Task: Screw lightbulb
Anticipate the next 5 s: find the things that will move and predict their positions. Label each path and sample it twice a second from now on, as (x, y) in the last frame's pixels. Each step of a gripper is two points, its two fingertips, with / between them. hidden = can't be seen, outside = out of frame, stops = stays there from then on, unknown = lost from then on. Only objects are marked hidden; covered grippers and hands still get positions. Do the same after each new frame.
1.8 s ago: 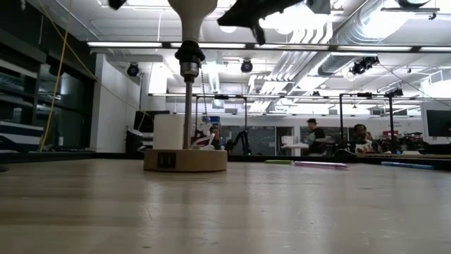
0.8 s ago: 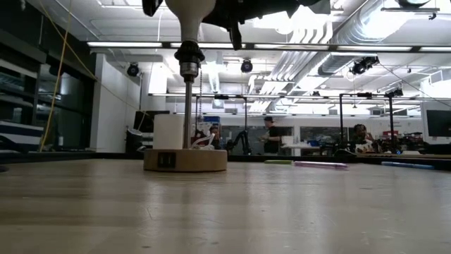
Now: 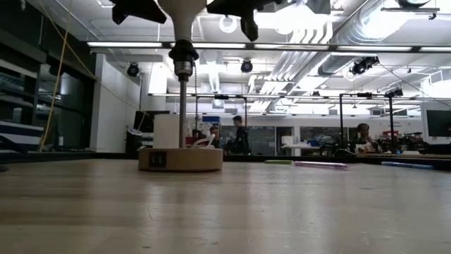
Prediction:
white lightbulb: (183, 11) (185, 11) (186, 11) (186, 11) (187, 11) (175, 12) stops
lamp with round wooden base: (181, 127) (181, 127) (181, 127) (181, 127) (181, 127) (168, 128) (163, 128) stops
robot's left gripper: (165, 21)/(165, 21) (134, 36)/(134, 36) outside outside outside (161, 15)/(161, 15) (125, 26)/(125, 26) outside outside outside (169, 5)/(169, 5)
robot's right gripper: (208, 10)/(208, 10) (227, 1)/(227, 1) (210, 27)/(210, 27) (192, 29)/(192, 29) (190, 19)/(190, 19) (205, 13)/(205, 13) (216, 14)/(216, 14) (200, 30)/(200, 30) (187, 20)/(187, 20) (183, 13)/(183, 13) (184, 8)/(184, 8)

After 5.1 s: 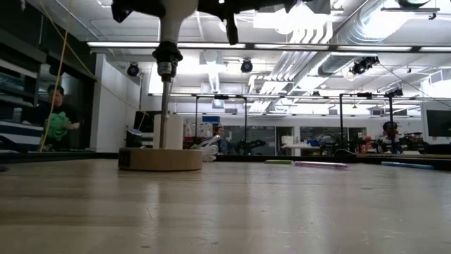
white lightbulb: (173, 12) (171, 13) (171, 13) (179, 12) (186, 12) (212, 11) (244, 11) (244, 11) (244, 11) (246, 12) (252, 14)
lamp with round wooden base: (162, 127) (163, 128) (163, 128) (172, 128) (180, 128) (208, 128) (242, 128) (242, 128) (242, 128) (245, 128) (253, 128)
bundled white power cord: (202, 150) (203, 150) (203, 150) (206, 150) (208, 150) (222, 151) (238, 152) (238, 152) (238, 152) (246, 152) (267, 152)
robot's left gripper: (165, 14)/(165, 14) (150, 33)/(150, 33) (117, 101)/(117, 101) (120, 155)/(120, 155) (140, 163)/(140, 163) (177, 157)/(177, 157) (174, 144)/(174, 144) outside outside outside (248, 14)/(248, 14)
robot's right gripper: (186, 5)/(186, 5) outside outside outside outside outside outside (253, 22)/(253, 22) (232, 30)/(232, 30) (231, 23)/(231, 23) (251, 19)/(251, 19)

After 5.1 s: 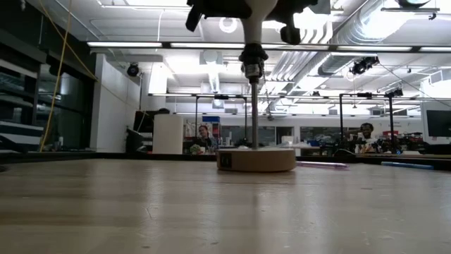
white lightbulb: (254, 14) (256, 15) (262, 14) (263, 18) (263, 18) (265, 18) (272, 19) stops
lamp with round wooden base: (255, 128) (261, 128) (262, 128) (262, 131) (262, 131) (263, 130) (268, 130) (275, 131) stops
bundled white power cord: (271, 152) (285, 152) (285, 153) (287, 154) (287, 154) (288, 154) (295, 153) (310, 154) stops
robot's left gripper: (247, 16)/(247, 16) (243, 25)/(243, 25) (232, 45)/(232, 45) (213, 43)/(213, 43) outside (275, 6)/(275, 6) (265, 24)/(265, 24) (255, 32)/(255, 32) (236, 56)/(236, 56) (219, 69)/(219, 69) (172, 8)/(172, 8)
robot's right gripper: (254, 19)/(254, 19) (266, 21)/(266, 21) (282, 16)/(282, 16) (303, 26)/(303, 26) (255, 36)/(255, 36) (243, 35)/(243, 35) (255, 27)/(255, 27) (266, 26)/(266, 26) (290, 38)/(290, 38) (333, 65)/(333, 65) (315, 53)/(315, 53)

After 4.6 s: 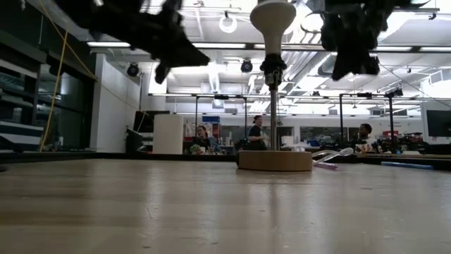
white lightbulb: (273, 22) (273, 22) (273, 22) (273, 22) (273, 22) (273, 22) (260, 19) (229, 13) (214, 11) stops
lamp with round wooden base: (274, 131) (274, 131) (274, 131) (274, 131) (274, 131) (274, 131) (260, 131) (226, 129) (210, 128) stops
bundled white power cord: (310, 155) (310, 155) (310, 155) (310, 155) (310, 155) (310, 155) (307, 155) (295, 155) (288, 155) stops
robot's left gripper: (210, 63)/(210, 63) outside (149, 1)/(149, 1) (162, 31)/(162, 31) (161, 76)/(161, 76) (162, 73)/(162, 73) (158, 71)/(158, 71) (137, 66)/(137, 66) (126, 29)/(126, 29) outside outside
robot's right gripper: (333, 79)/(333, 79) (317, 42)/(317, 42) (329, 20)/(329, 20) (342, 46)/(342, 46) (325, 130)/(325, 130) (310, 156)/(310, 156) (297, 167)/(297, 167) (251, 158)/(251, 158) (256, 95)/(256, 95) (235, 59)/(235, 59) (208, 33)/(208, 33)

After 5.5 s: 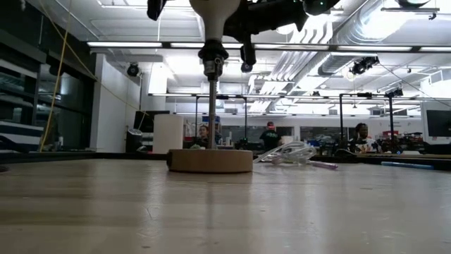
white lightbulb: (215, 11) (214, 11) (214, 11) (214, 11) (212, 11) (210, 11) (209, 10) (209, 10) (209, 9) (203, 9) (197, 8)
lamp with round wooden base: (211, 128) (210, 128) (210, 128) (210, 128) (209, 128) (205, 127) (200, 126) (202, 127) (204, 127) (198, 127) (191, 127)
bundled white power cord: (288, 155) (288, 155) (288, 155) (288, 155) (288, 154) (284, 153) (276, 152) (270, 152) (265, 152) (255, 152) (245, 152)
robot's left gripper: outside (199, 7)/(199, 7) (174, 16)/(174, 16) (211, 27)/(211, 27) (215, 17)/(215, 17) (198, 11)/(198, 11) outside (173, 17)/(173, 17) (208, 16)/(208, 16) (196, 6)/(196, 6) (172, 7)/(172, 7)
robot's right gripper: (207, 31)/(207, 31) (230, 28)/(230, 28) (257, 1)/(257, 1) outside outside outside (240, 10)/(240, 10) outside outside outside (228, 1)/(228, 1)

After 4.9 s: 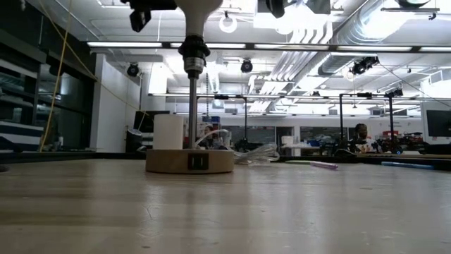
white lightbulb: (197, 8) (197, 8) (197, 8) (197, 8) (196, 9) (198, 9) (198, 9) (196, 9) (190, 8) stops
bundled white power cord: (245, 152) (245, 152) (245, 152) (245, 152) (245, 152) (245, 152) (245, 152) (244, 152) (241, 152) (231, 152) (231, 152)
robot's left gripper: (177, 7)/(177, 7) outside (184, 12)/(184, 12) (196, 10)/(196, 10) (171, 6)/(171, 6) outside (177, 15)/(177, 15) (199, 12)/(199, 12) (179, 4)/(179, 4) (153, 2)/(153, 2) (160, 13)/(160, 13)
robot's right gripper: outside (249, 15)/(249, 15) outside outside outside (247, 18)/(247, 18) outside outside outside (234, 10)/(234, 10) outside

